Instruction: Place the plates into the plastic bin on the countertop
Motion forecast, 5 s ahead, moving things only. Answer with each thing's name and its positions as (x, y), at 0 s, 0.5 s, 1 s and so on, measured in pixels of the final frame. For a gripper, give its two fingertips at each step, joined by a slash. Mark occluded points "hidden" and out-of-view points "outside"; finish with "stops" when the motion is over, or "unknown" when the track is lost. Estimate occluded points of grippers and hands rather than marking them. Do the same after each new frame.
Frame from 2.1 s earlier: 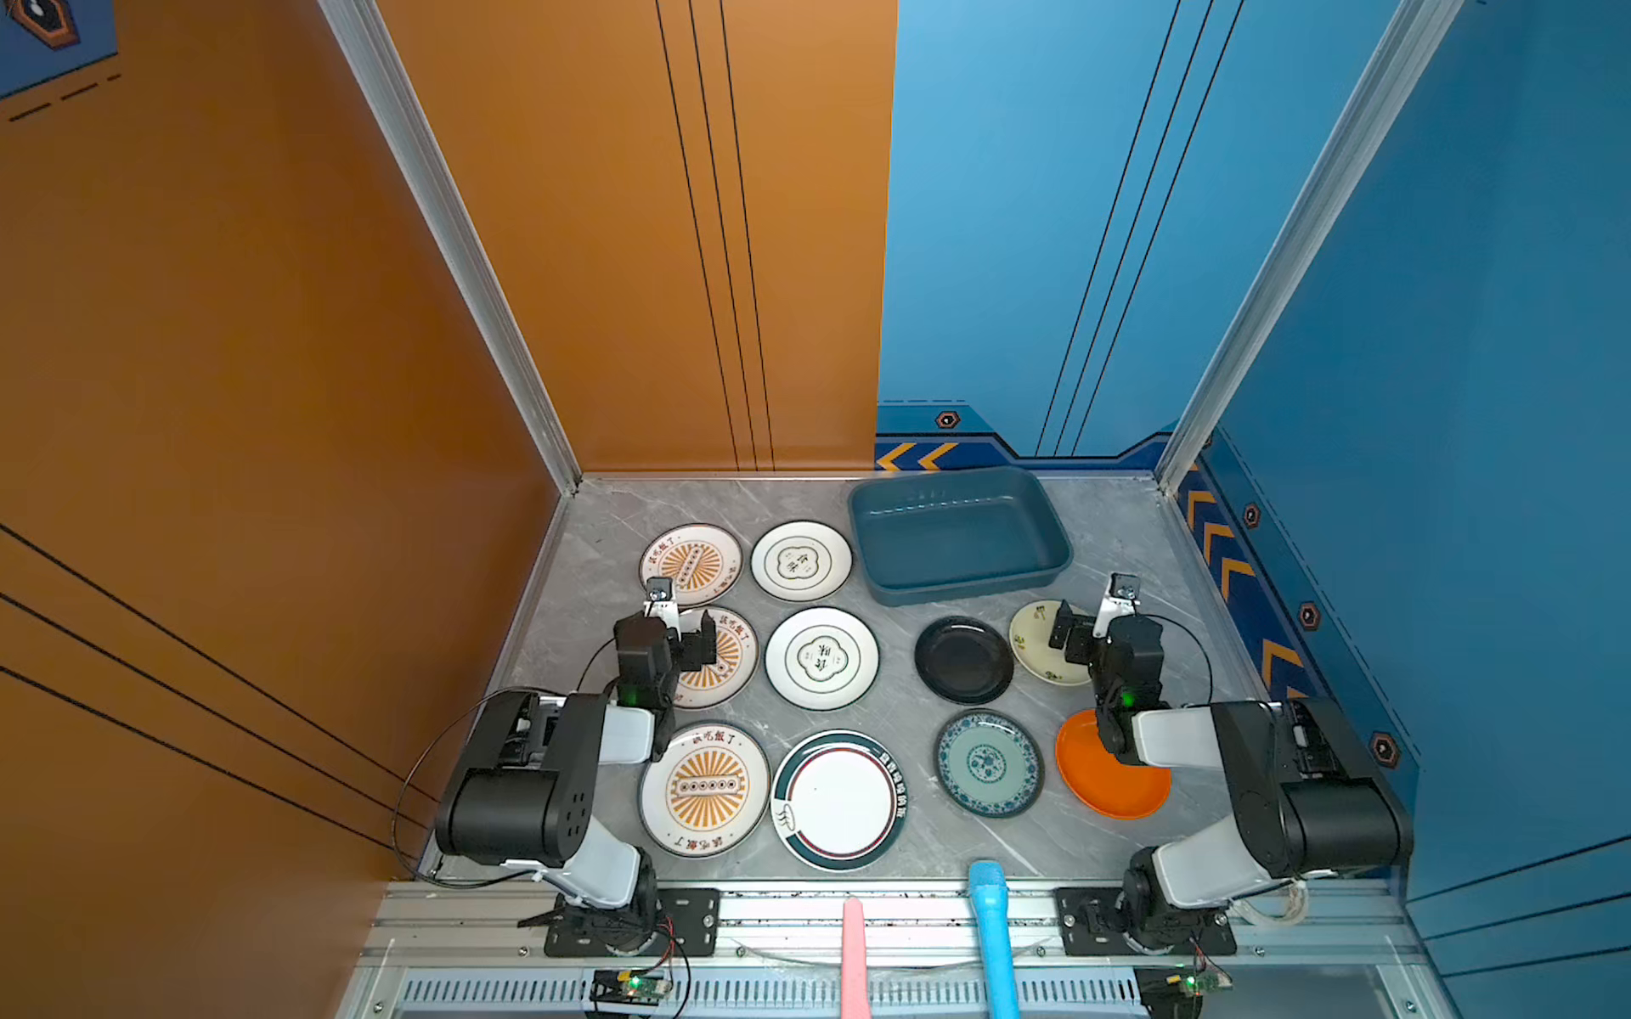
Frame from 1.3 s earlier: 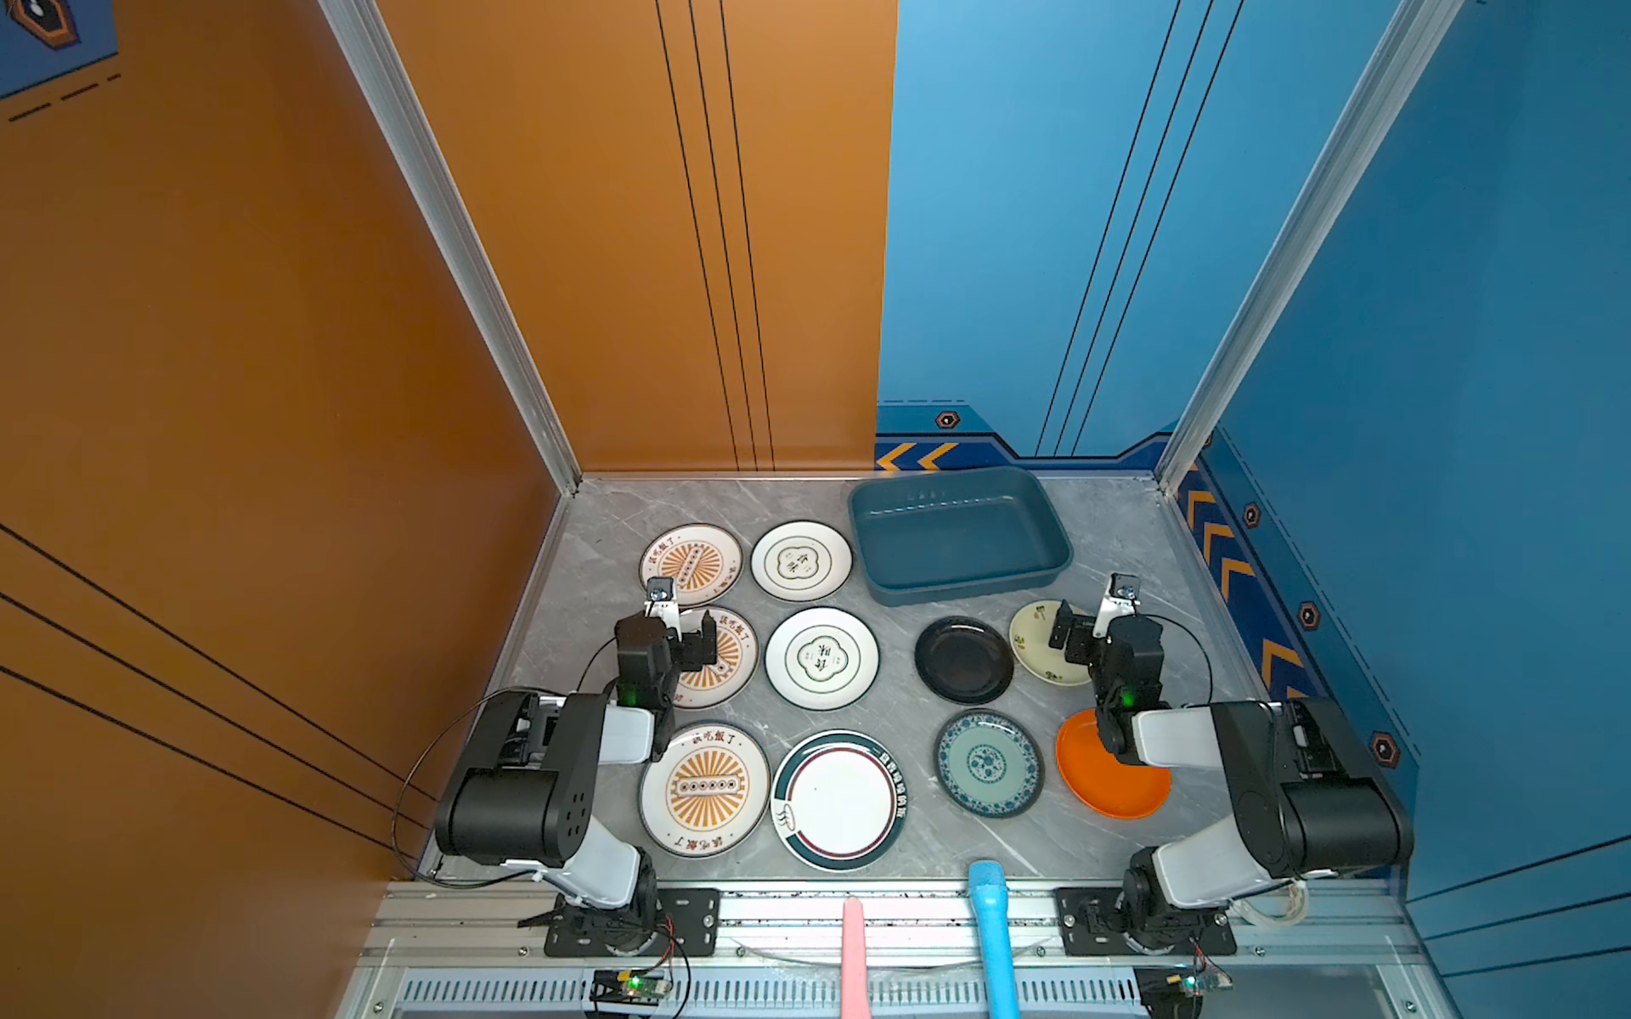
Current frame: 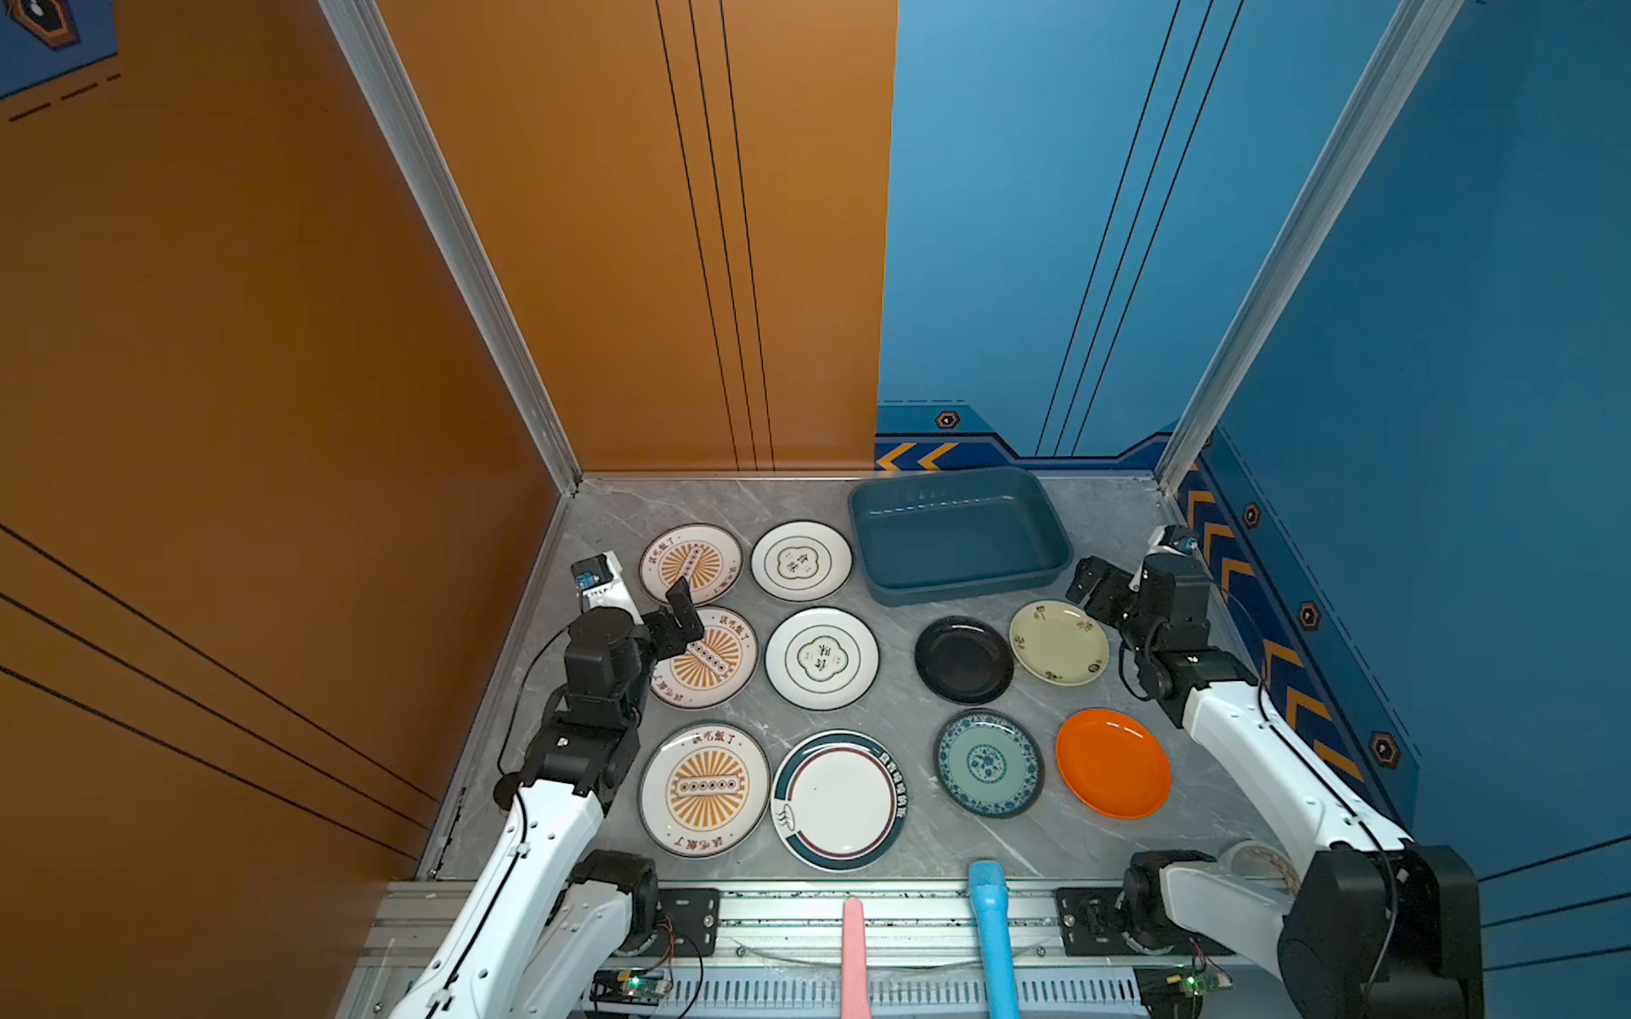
black plate: (963, 660) (963, 660) (963, 660) (963, 660) (963, 660) (957, 658) (956, 659) (951, 663) (930, 668) (901, 675) (885, 677)
robot's left gripper: (618, 602)/(684, 582) (652, 644)/(712, 623) (688, 656)/(746, 643) (700, 667)/(758, 657) (705, 671)/(762, 661) (708, 676)/(765, 667) (717, 680)/(774, 673) (754, 677)/(806, 675) (792, 682)/(838, 683) (832, 679)/(861, 678) (848, 675)/(852, 674)
robot's right gripper: (1079, 565)/(1138, 592) (1036, 612)/(1080, 634) (1012, 660)/(1045, 679) (1001, 679)/(1026, 695) (992, 674)/(1008, 687) (990, 673)/(998, 679) (994, 676)/(996, 677) (999, 679)/(1000, 680) (977, 674)/(978, 675) (944, 674)/(946, 675) (930, 677)/(931, 677)

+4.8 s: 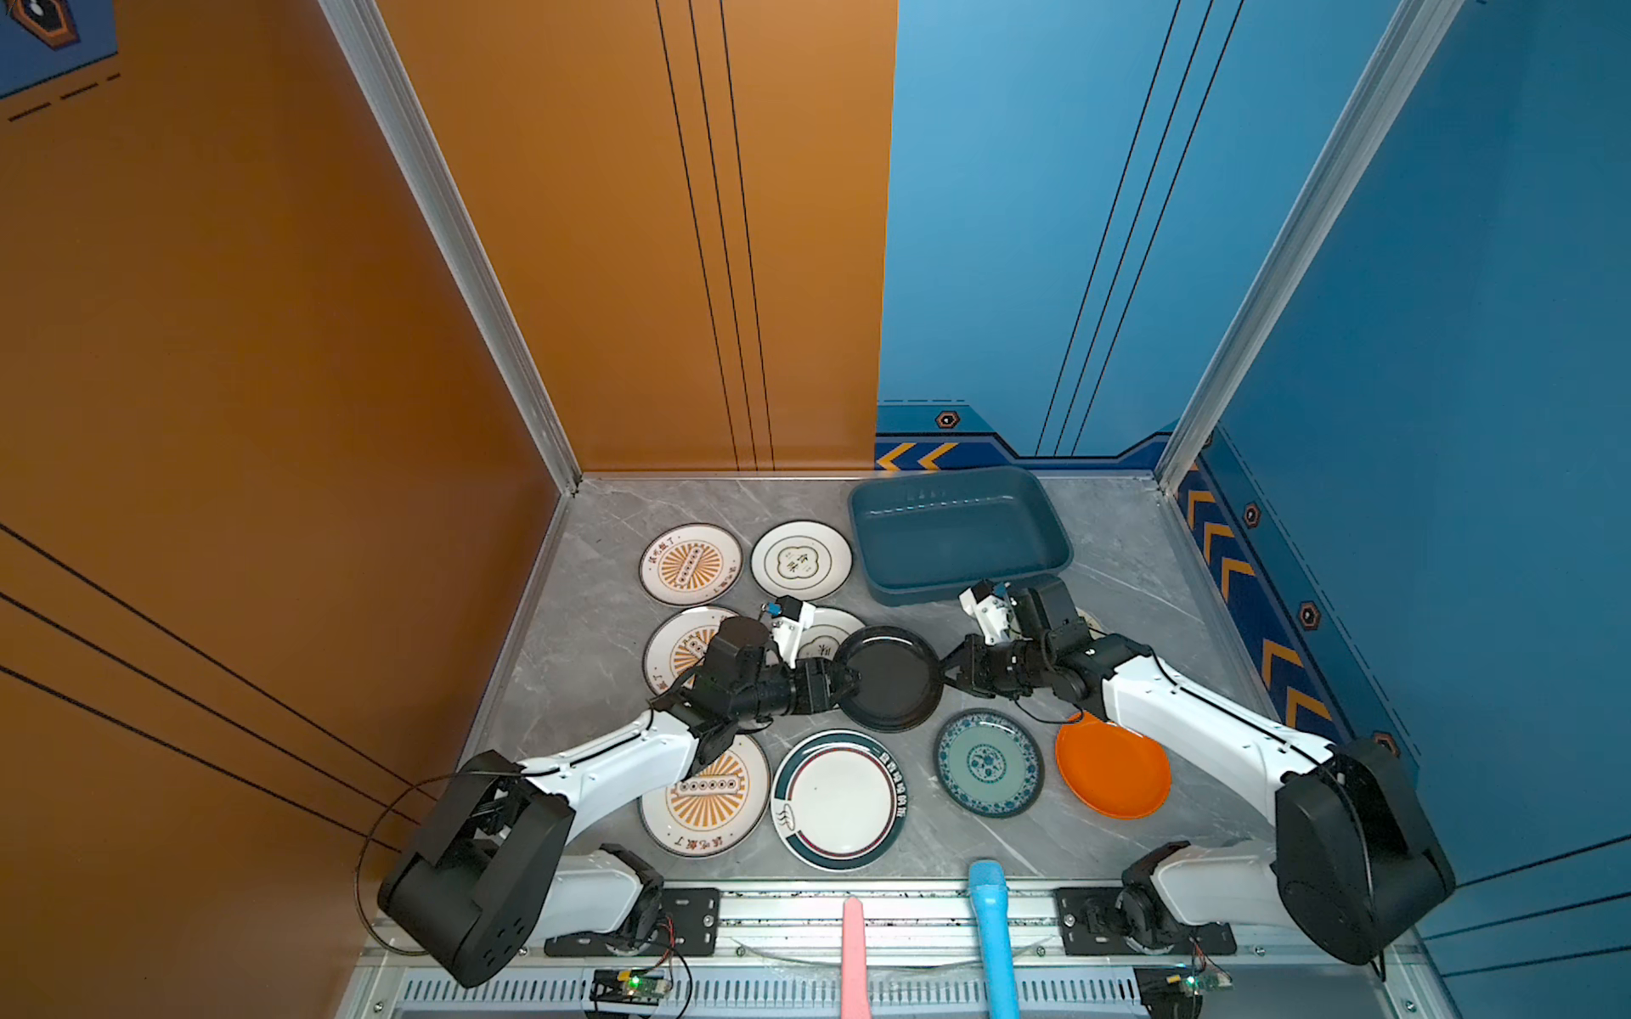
black plate: (887, 678) (882, 675) (900, 685) (900, 675) (963, 548) (976, 536) (996, 535) (1007, 538) stops
robot's left gripper: (845, 679)/(860, 678) (848, 671)/(851, 671) (861, 675)/(863, 674) (845, 676)/(867, 673) (776, 670)/(822, 674) (762, 687)/(812, 685) (760, 687)/(811, 684) (759, 691)/(810, 687) (758, 688)/(809, 683) (757, 687)/(808, 682) (745, 690)/(797, 682)
robot's right gripper: (932, 675)/(934, 676) (926, 678)/(930, 679) (903, 670)/(908, 671) (910, 660)/(912, 661) (977, 541)/(981, 544) (993, 525)/(997, 527) (1018, 531)/(1022, 534) (1034, 534)/(1045, 541) (1042, 539)/(1061, 548) (1018, 517)/(1040, 525) (902, 518)/(922, 524)

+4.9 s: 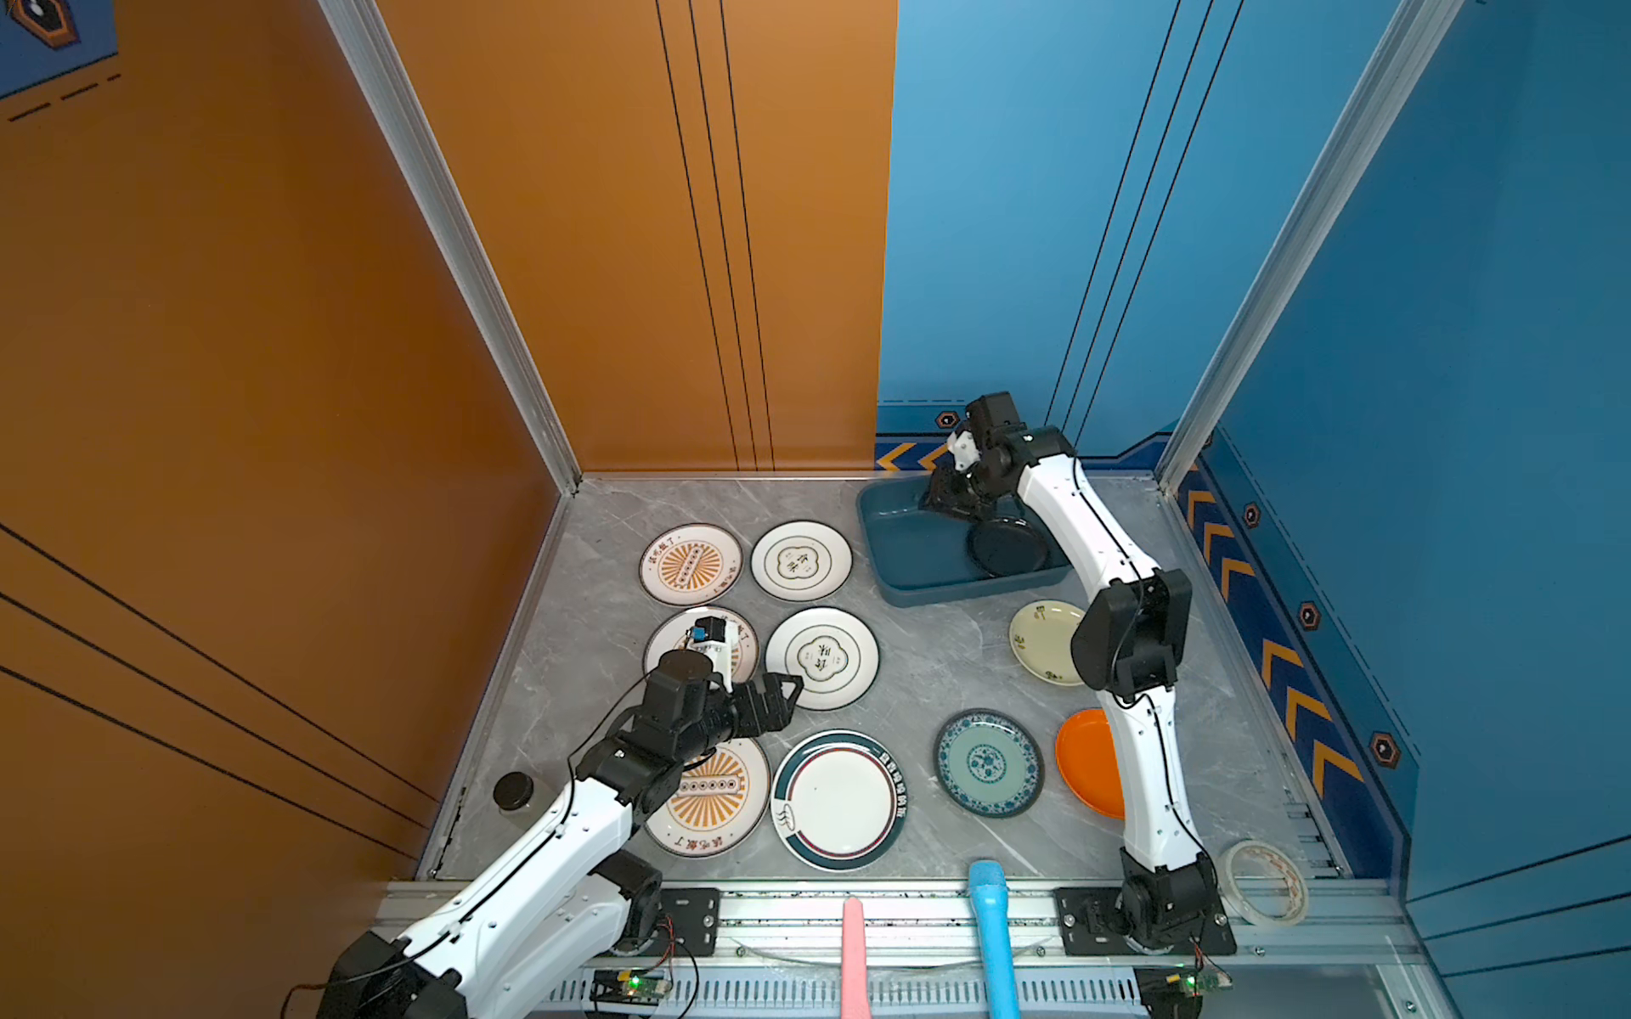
robot's left gripper: (749, 688)/(800, 682) (740, 691)/(793, 683) (738, 690)/(791, 681) (735, 692)/(787, 682) (730, 691)/(782, 680) (729, 691)/(781, 679) (730, 693)/(782, 680) (735, 691)/(786, 679) (754, 685)/(797, 672) (774, 662)/(796, 652) (781, 644)/(784, 642)
robot's right gripper: (921, 506)/(941, 513) (899, 602)/(921, 606) (884, 681)/(908, 686) (866, 683)/(888, 691) (852, 673)/(873, 682) (862, 670)/(869, 675) (862, 663)/(864, 665) (892, 663)/(894, 664) (899, 649)/(901, 649) (887, 652)/(889, 653) (877, 651)/(878, 652)

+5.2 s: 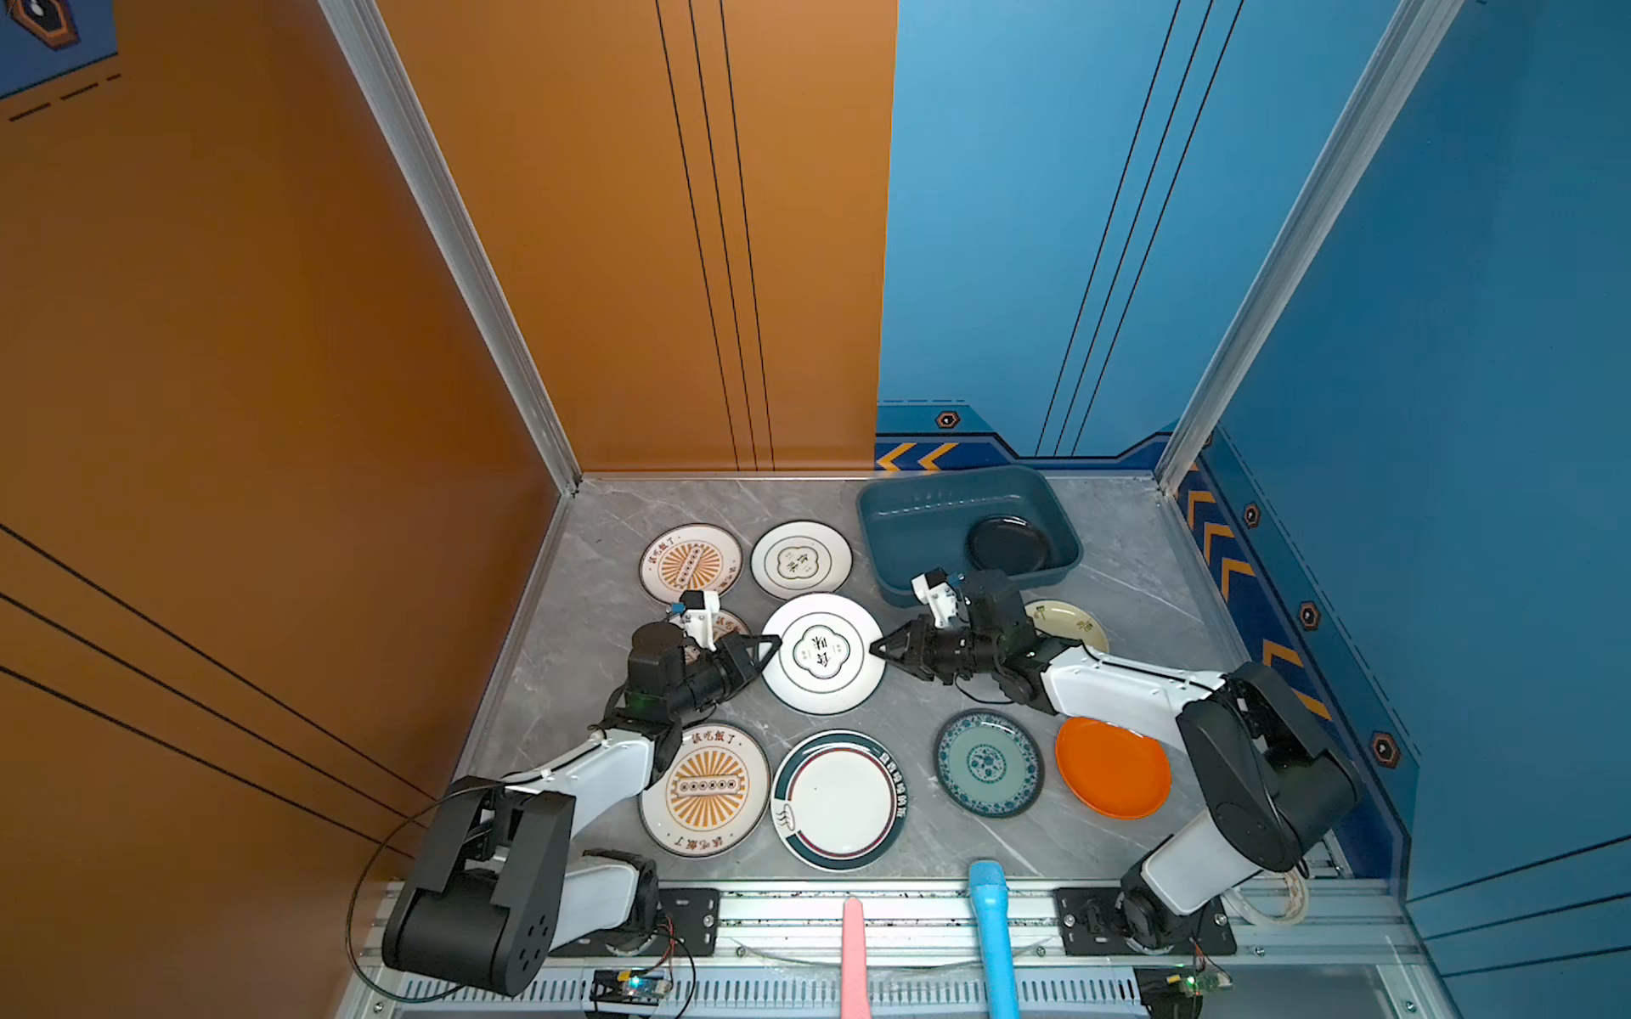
white plate with thin dark rings: (823, 652) (823, 650) (861, 591) (901, 560) (932, 536) (929, 541) (920, 548) stops
robot's left gripper: (779, 643)/(781, 641) (780, 640)/(782, 639) (774, 656)/(799, 639) (758, 665)/(794, 652) (758, 673)/(795, 659) (758, 673)/(795, 659) (758, 673)/(795, 659) (757, 672)/(794, 658) (757, 663)/(797, 645) (777, 619)/(814, 590) (785, 620)/(820, 587)
robot's right gripper: (870, 650)/(874, 653) (855, 645)/(856, 647) (896, 589)/(897, 591) (964, 519)/(966, 521) (962, 532)/(964, 534) (959, 537)/(966, 543) (958, 542)/(976, 555) (969, 541)/(989, 551) (979, 498)/(1001, 510) (955, 562)/(977, 572) (962, 563)/(983, 574)

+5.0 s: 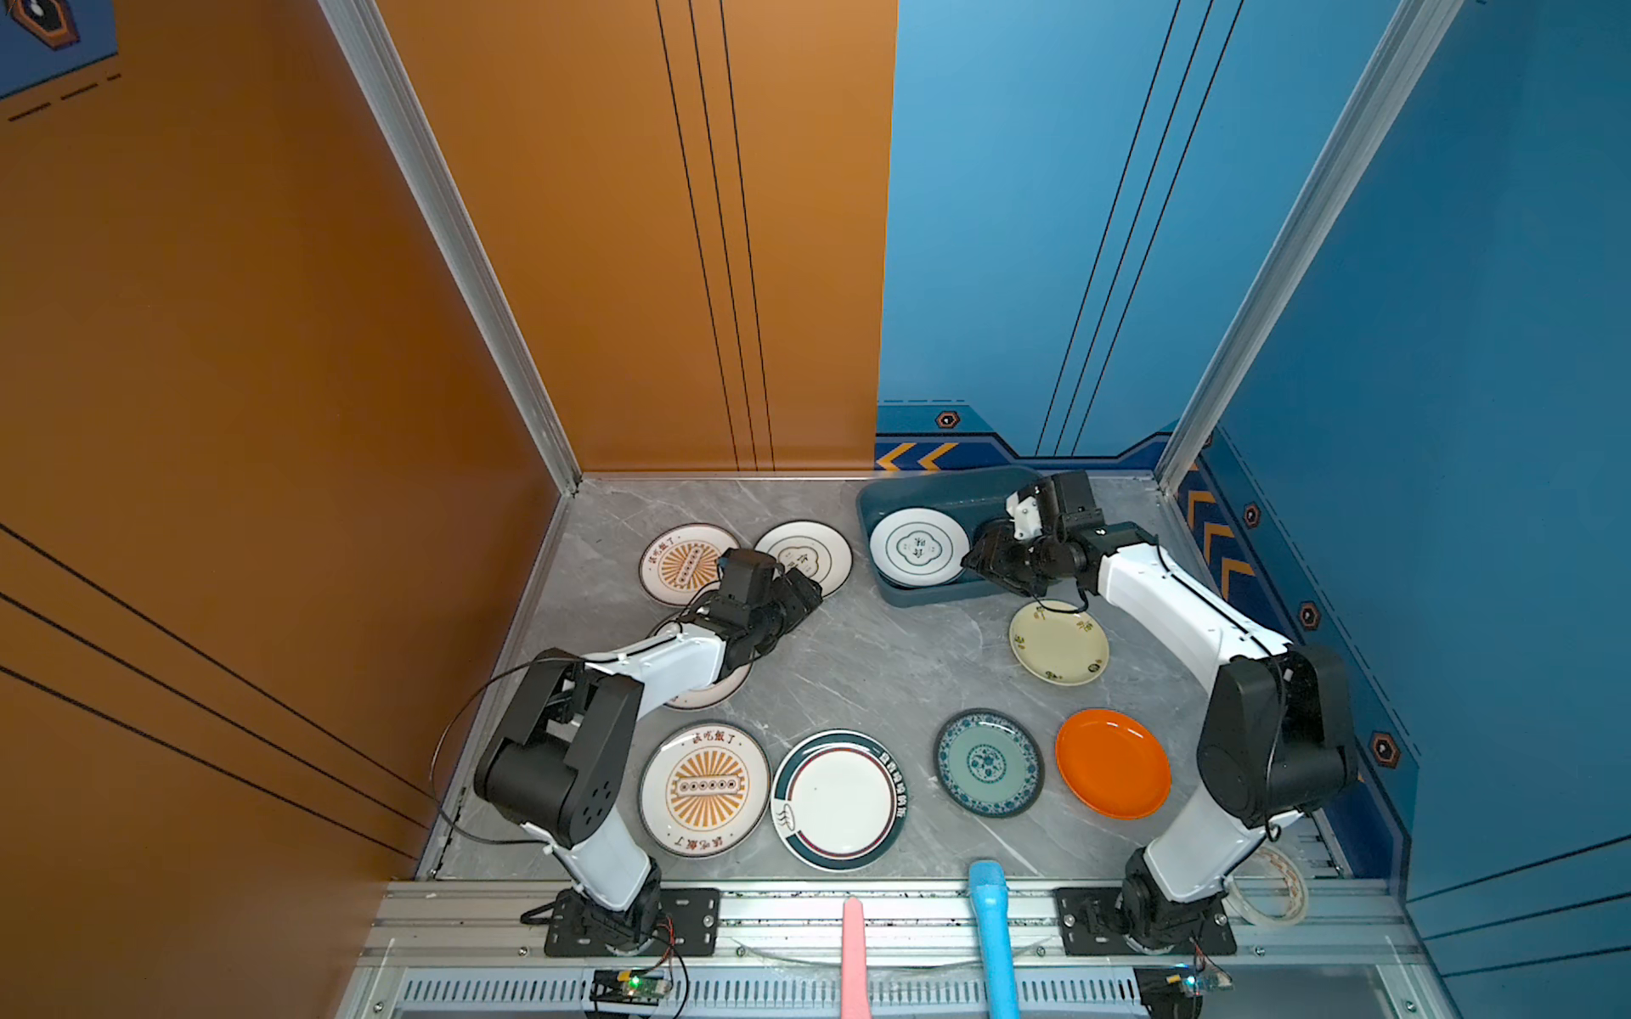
white plate with thin dark rings: (800, 560) (800, 560) (800, 560) (802, 559) (803, 556) (803, 555) (805, 555) (801, 565) (797, 582) (809, 581) (842, 608)
robot's left gripper: (786, 620)/(820, 587) (788, 624)/(816, 594) (783, 607)/(804, 578) (782, 600)/(797, 578) (782, 593)/(791, 575) (782, 592)/(788, 581) (778, 590)/(780, 586) (771, 591)/(772, 588) (760, 605)/(762, 602) (765, 607)/(767, 605) (789, 627)/(791, 625)
robot's right gripper: (962, 563)/(983, 574) (964, 574)/(985, 585) (966, 575)/(986, 587) (966, 576)/(986, 588) (969, 578)/(989, 590) (969, 581)/(989, 593) (969, 584)/(988, 596) (967, 584)/(987, 597) (944, 570)/(973, 589) (910, 572)/(932, 586) (893, 588)/(909, 599)

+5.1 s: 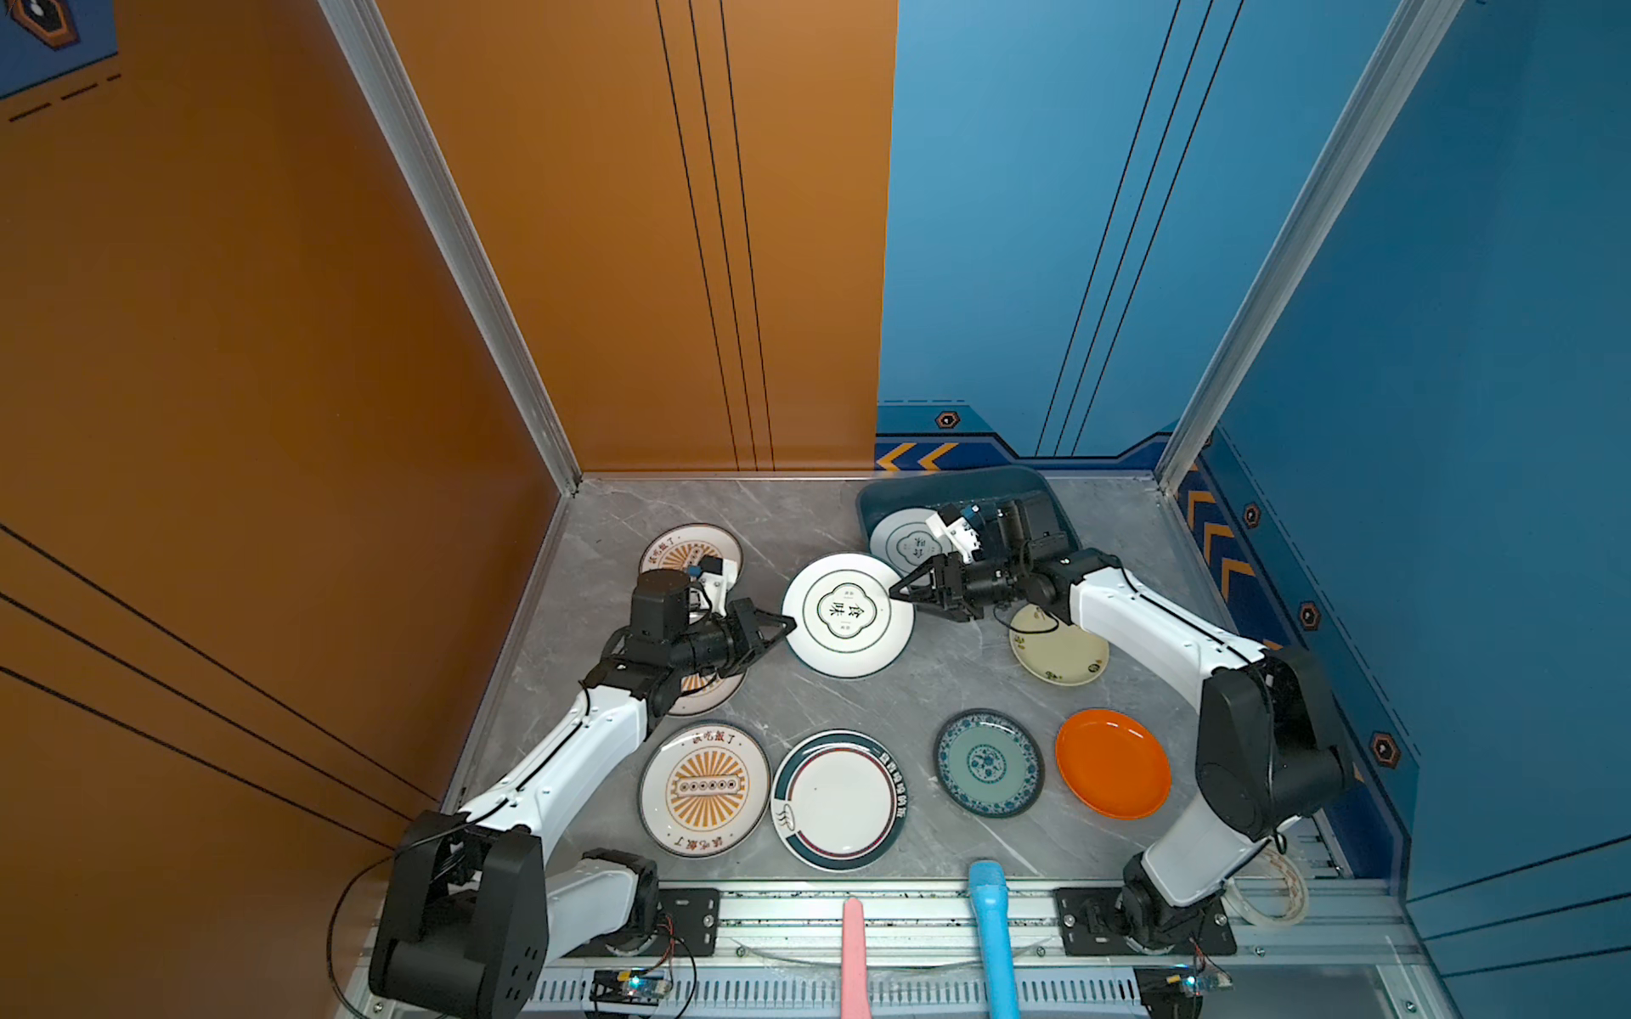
white plate with thin dark rings: (849, 614) (851, 614) (879, 582) (948, 532) (945, 532) (935, 535) (926, 539) stops
robot's left gripper: (792, 625)/(794, 623) (799, 621)/(801, 620) (781, 632)/(815, 613) (743, 633)/(783, 610) (731, 642)/(771, 616) (727, 645)/(767, 619) (728, 648)/(767, 622) (725, 648)/(763, 620) (695, 637)/(735, 603) (649, 612)/(685, 569) (628, 610)/(657, 570)
robot's right gripper: (891, 594)/(904, 604) (887, 614)/(888, 615) (913, 585)/(914, 587) (982, 538)/(984, 540) (974, 537)/(976, 539) (962, 539)/(967, 544) (962, 545)/(975, 555) (957, 555)/(973, 564) (962, 517)/(985, 528) (910, 534)/(936, 541) (909, 562)/(934, 569)

